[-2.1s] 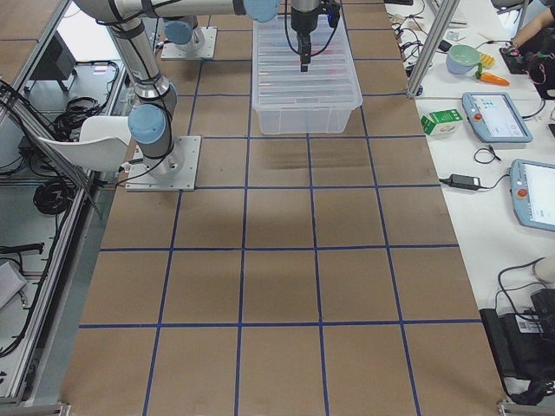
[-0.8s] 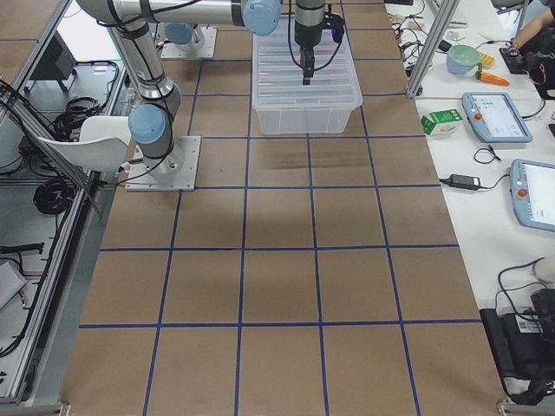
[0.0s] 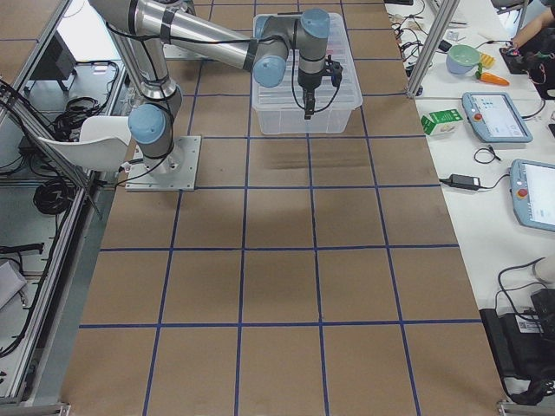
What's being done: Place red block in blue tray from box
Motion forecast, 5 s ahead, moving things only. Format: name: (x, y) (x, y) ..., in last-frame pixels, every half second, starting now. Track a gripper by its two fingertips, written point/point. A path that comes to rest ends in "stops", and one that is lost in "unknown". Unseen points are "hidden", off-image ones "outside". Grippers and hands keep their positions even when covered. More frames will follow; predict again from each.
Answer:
clear ribbed plastic lid: (304, 60) (304, 60) (304, 60) (305, 68) (306, 76) (306, 87) (305, 98) stops
robot's left gripper: outside outside outside outside outside outside outside/(293, 2) (298, 9)/(300, 19) (300, 22)/(302, 32) (299, 39)/(301, 47) (297, 49)/(299, 57)
robot's right gripper: (306, 99)/(308, 118) (308, 102)/(310, 121) (314, 106)/(316, 124) (316, 116)/(318, 134) (317, 126)/(318, 144) (316, 138)/(318, 158) (313, 153)/(316, 174) (312, 156)/(315, 176) (314, 152)/(318, 173) (309, 128)/(313, 149) (296, 98)/(297, 119)

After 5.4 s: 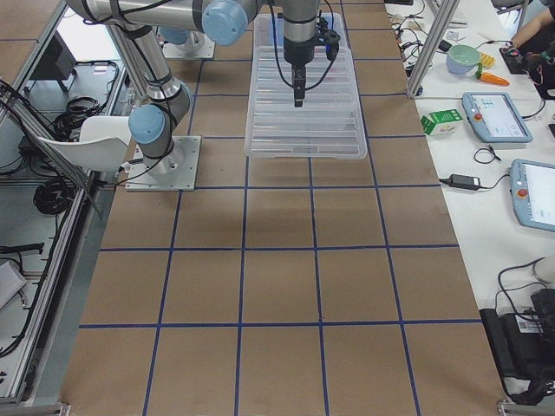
robot's left gripper: (296, 52)/(298, 61) (296, 56)/(298, 64) (299, 58)/(300, 62) (306, 44)/(307, 48) (312, 15)/(313, 19) outside outside/(307, 3) (302, 19)/(302, 22) (299, 24)/(299, 27) stops
robot's right gripper: (301, 78)/(301, 97) (307, 56)/(307, 73) (309, 55)/(309, 71) (309, 55)/(309, 72) (309, 52)/(309, 70) (309, 53)/(310, 71) (315, 74)/(318, 93) (306, 130)/(311, 154) (298, 163)/(303, 187) (299, 165)/(303, 189) (303, 156)/(305, 179)

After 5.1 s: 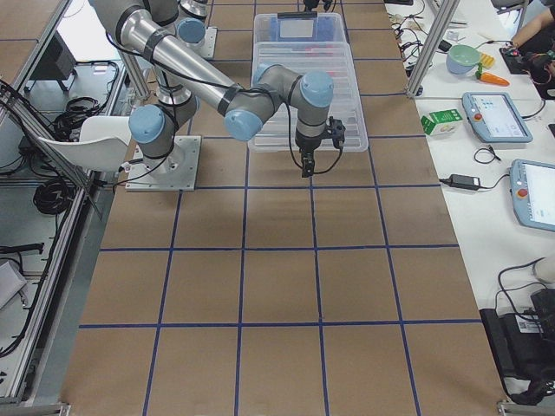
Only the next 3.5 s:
clear ribbed plastic lid: (306, 94) (306, 82) (306, 71) (306, 67) (306, 64) stops
robot's left gripper: (300, 27)/(300, 30) (301, 26)/(301, 31) (305, 15)/(304, 23) outside outside outside outside outside
robot's right gripper: (303, 153)/(305, 176) (305, 141)/(307, 162) (309, 124)/(310, 144) (310, 114)/(311, 133) (310, 110)/(311, 129) (318, 96)/(320, 115) (307, 72)/(307, 91) (301, 48)/(301, 66)

